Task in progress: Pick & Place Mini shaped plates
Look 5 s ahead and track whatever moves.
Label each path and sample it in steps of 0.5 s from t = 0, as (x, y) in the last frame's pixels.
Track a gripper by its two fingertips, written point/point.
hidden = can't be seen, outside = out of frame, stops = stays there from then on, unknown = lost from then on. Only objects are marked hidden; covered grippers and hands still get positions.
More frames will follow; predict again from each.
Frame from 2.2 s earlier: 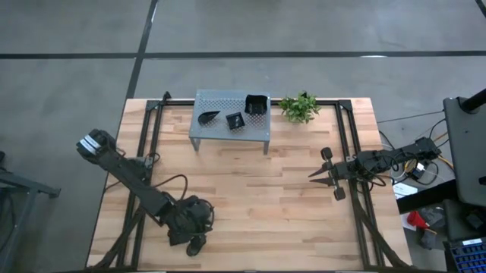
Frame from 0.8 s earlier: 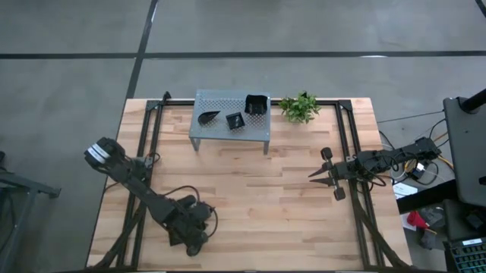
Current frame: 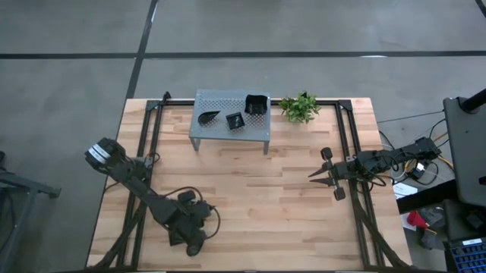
black teardrop plate: (202, 212) (202, 211) (203, 211) (204, 207) (207, 201) (209, 190) (207, 163) (207, 126) (210, 113) stops
robot's left gripper: (206, 216)/(207, 221) (206, 215)/(208, 220) (207, 218)/(207, 218) (207, 214)/(207, 214) (207, 205)/(207, 205) (209, 196)/(209, 196) (210, 169)/(210, 169) (209, 126)/(209, 126) (208, 113)/(208, 113) (211, 116)/(211, 116) (208, 118)/(208, 118)

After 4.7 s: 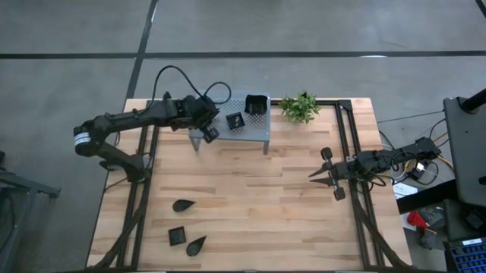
robot's left gripper: (209, 118)/(209, 118) (208, 117)/(208, 117) (209, 116)/(210, 117) (210, 122)/(212, 125) (205, 135)/(207, 139) (204, 161)/(206, 166) (200, 183)/(201, 187) (198, 209)/(199, 213) (188, 214)/(189, 218) (187, 210)/(188, 214) (189, 209)/(190, 213)

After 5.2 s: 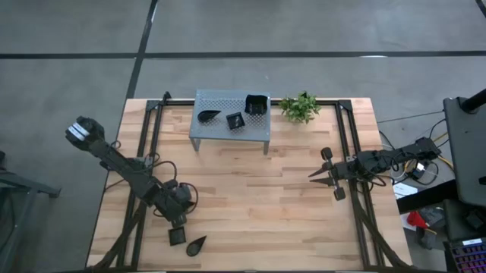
black teardrop plate: (183, 205) (185, 204) (188, 202) (199, 188) (206, 159) (205, 123) (204, 113) (206, 111) (206, 113) stops
robot's left gripper: (189, 209)/(190, 213) (190, 210)/(190, 210) (193, 208)/(193, 208) (204, 194)/(204, 194) (213, 162)/(213, 162) (207, 123)/(207, 123) (210, 114)/(210, 114) stops

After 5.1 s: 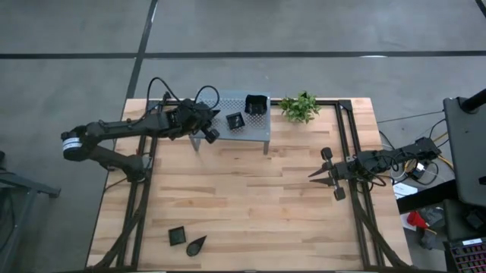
robot's left gripper: (211, 114)/(212, 115) (213, 118)/(217, 122) (217, 167)/(218, 172) (216, 196)/(217, 201) (218, 206)/(219, 211) (217, 224)/(218, 229) (209, 253)/(210, 257) (203, 264)/(204, 268) (200, 256)/(202, 261) stops

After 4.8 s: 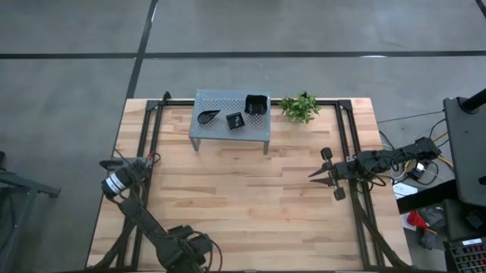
black teardrop plate: hidden hidden hidden (196, 242) (202, 237) (212, 216) (214, 184) (213, 149) (209, 127) hidden hidden
robot's left gripper: (201, 254)/(203, 259) (197, 248)/(199, 253) (198, 247)/(200, 252) (199, 250)/(199, 251) (204, 241)/(204, 241) (215, 218)/(215, 218) (220, 186)/(220, 186) (218, 150)/(218, 150) (213, 127)/(213, 127) (210, 113)/(210, 113) (210, 113)/(210, 113)

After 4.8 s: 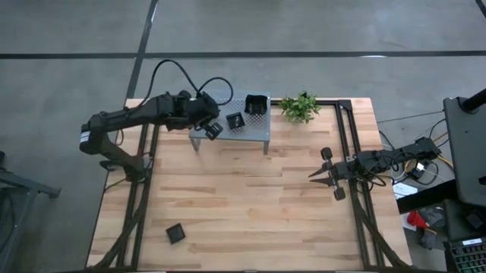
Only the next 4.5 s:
robot's left gripper: (208, 111)/(208, 111) (213, 118)/(213, 118) (213, 117)/(213, 117) (211, 116)/(211, 116) (211, 114)/(211, 114) (212, 114)/(214, 117) (214, 148)/(216, 152) (205, 202)/(206, 207) (194, 241)/(194, 245) (182, 249)/(183, 253)

